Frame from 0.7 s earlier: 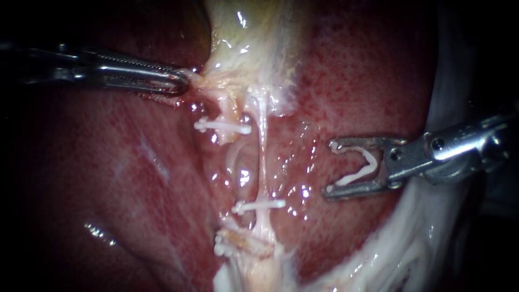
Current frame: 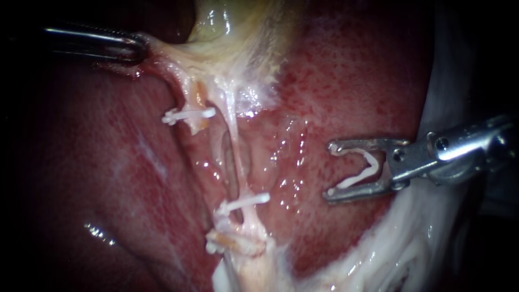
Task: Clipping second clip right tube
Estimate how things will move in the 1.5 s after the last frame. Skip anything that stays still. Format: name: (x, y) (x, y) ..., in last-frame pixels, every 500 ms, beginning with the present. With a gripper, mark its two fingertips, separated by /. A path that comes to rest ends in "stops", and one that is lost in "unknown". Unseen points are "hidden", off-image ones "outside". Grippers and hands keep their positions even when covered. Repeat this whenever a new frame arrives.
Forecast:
white surgical clip: (358, 170) (305, 174) (264, 179) (245, 194)
right gripper: (329, 147)/(325, 197) (275, 154)/(266, 199) (237, 165)/(232, 203) (215, 185)/(222, 218)

